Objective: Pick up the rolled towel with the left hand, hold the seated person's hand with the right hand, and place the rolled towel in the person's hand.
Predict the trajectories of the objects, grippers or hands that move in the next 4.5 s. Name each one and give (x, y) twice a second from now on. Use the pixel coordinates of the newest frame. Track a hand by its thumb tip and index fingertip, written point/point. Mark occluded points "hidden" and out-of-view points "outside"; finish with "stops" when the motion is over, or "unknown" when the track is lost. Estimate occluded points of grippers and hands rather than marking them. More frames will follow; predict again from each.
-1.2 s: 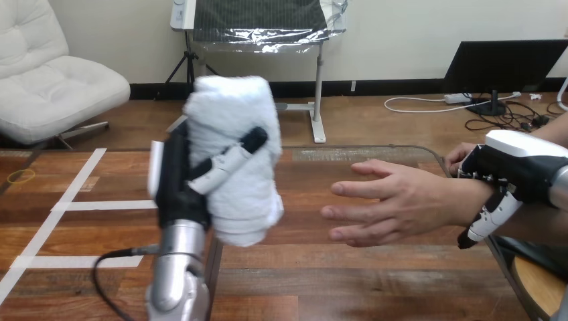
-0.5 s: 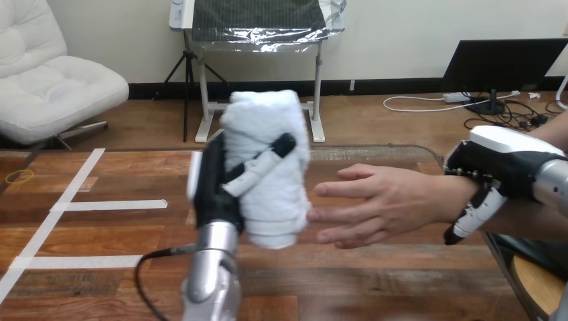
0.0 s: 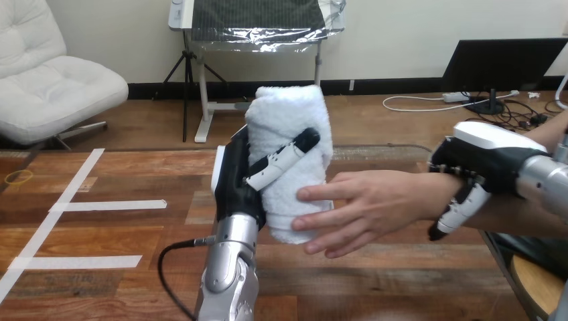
white rolled towel: (289, 163) (287, 162) (284, 163) (284, 164) (287, 164) (289, 164) (295, 158) (306, 144) (321, 128) (332, 132)
left robot hand: (315, 133)/(277, 114) (314, 131)/(276, 113) (310, 133)/(272, 116) (309, 134)/(271, 117) (312, 134)/(274, 117) (315, 134)/(277, 115) (320, 129)/(282, 109) (327, 115)/(292, 93) (325, 86)/(302, 65) (300, 68)/(308, 44)
right robot hand: (432, 237)/(432, 174) (419, 233)/(419, 170) (410, 231)/(409, 169) (405, 229)/(404, 168) (405, 228)/(404, 167) (406, 228)/(405, 166) (410, 228)/(408, 165) (416, 227)/(415, 162) (412, 220)/(417, 159) (409, 216)/(409, 164)
person's hand: (325, 180)/(297, 193) (315, 178)/(284, 191) (307, 176)/(273, 190) (304, 175)/(270, 190) (307, 174)/(274, 191) (310, 173)/(277, 190) (314, 170)/(282, 186) (324, 161)/(292, 174) (337, 151)/(305, 162) (345, 159)/(312, 169)

